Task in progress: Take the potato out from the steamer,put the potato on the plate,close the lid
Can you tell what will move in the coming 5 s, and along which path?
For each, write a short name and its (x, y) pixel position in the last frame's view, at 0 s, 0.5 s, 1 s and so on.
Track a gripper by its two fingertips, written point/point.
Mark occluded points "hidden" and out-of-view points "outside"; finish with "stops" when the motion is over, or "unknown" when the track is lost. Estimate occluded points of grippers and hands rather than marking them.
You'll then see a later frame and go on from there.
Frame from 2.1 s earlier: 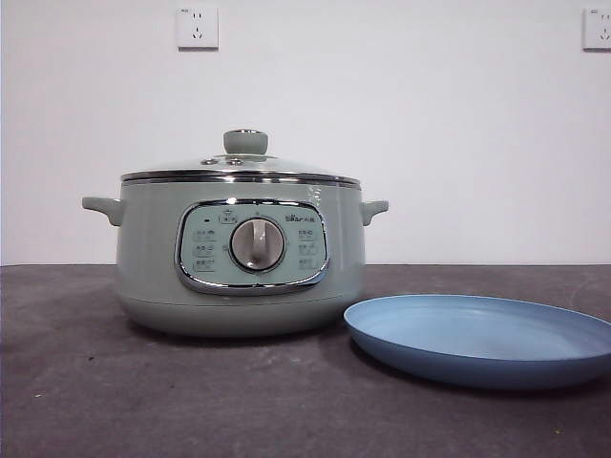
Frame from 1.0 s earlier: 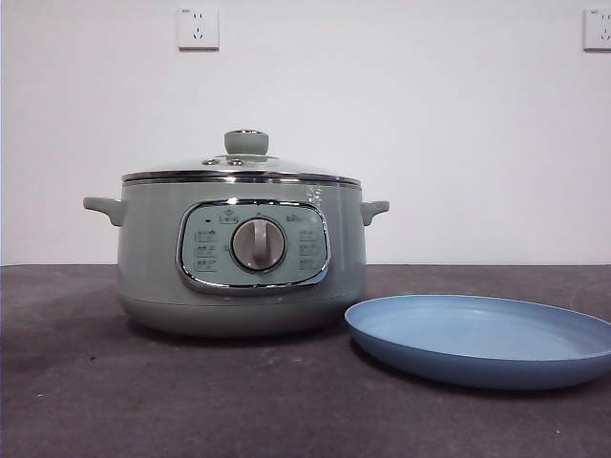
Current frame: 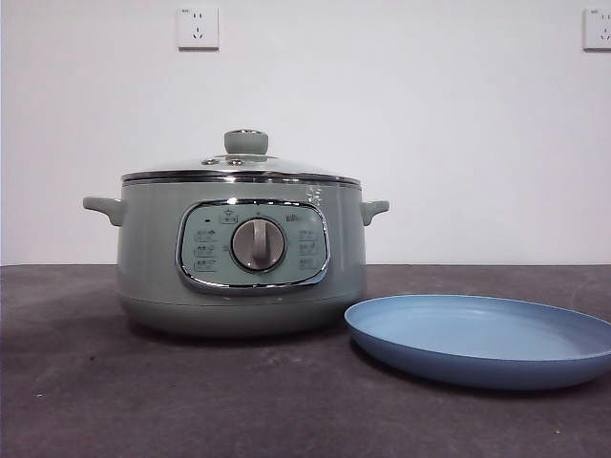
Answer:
glass lid with knob: (242, 164) (242, 164) (242, 164) (242, 164) (242, 164) (243, 164) (242, 161) (218, 97) (136, 20) hidden hidden
left gripper: outside outside (160, 42)/(214, 26) (219, 123)/(273, 98) (229, 155)/(278, 142) (235, 155)/(274, 148) (235, 152)/(272, 146) (207, 78)/(249, 68) outside outside outside
right gripper: outside outside outside outside outside outside outside (520, 0)/(563, 23) (388, 0)/(447, 47) (236, 87)/(312, 125) (213, 230)/(289, 237)

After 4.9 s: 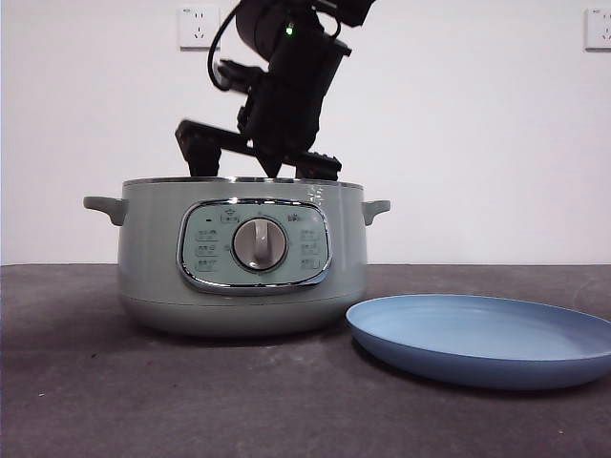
glass lid with knob: hidden hidden hidden hidden (100, 0) (130, 19) (202, 95) (242, 157) (243, 163) stops
orange-brown potato: hidden hidden (365, 11) (458, 185) (492, 292) (495, 315) stops
left gripper: outside outside outside outside outside outside (194, 71)/(236, 66) (234, 145)/(273, 139) (233, 154)/(276, 148) (205, 114)/(259, 97) (159, 38)/(220, 1)
right gripper: (210, 229)/(290, 237) (238, 234)/(284, 237) (326, 7)/(384, 7) (412, 178)/(482, 169) (444, 283)/(516, 274) (445, 256)/(528, 258) (459, 123)/(553, 150) outside outside outside (574, 0)/(601, 51)

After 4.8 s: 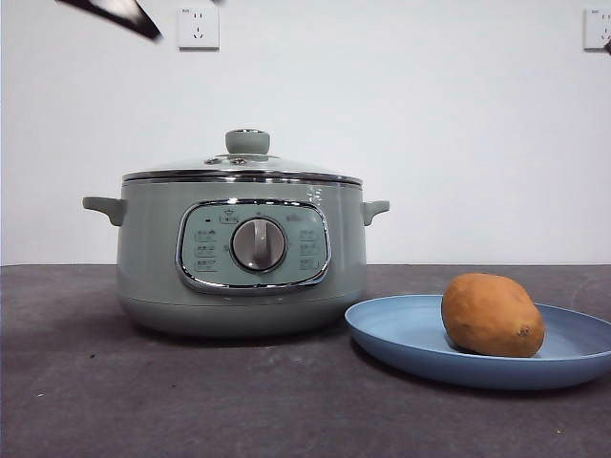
right gripper: (587, 0)/(606, 48) (551, 0)/(588, 48) (520, 0)/(564, 22) stops

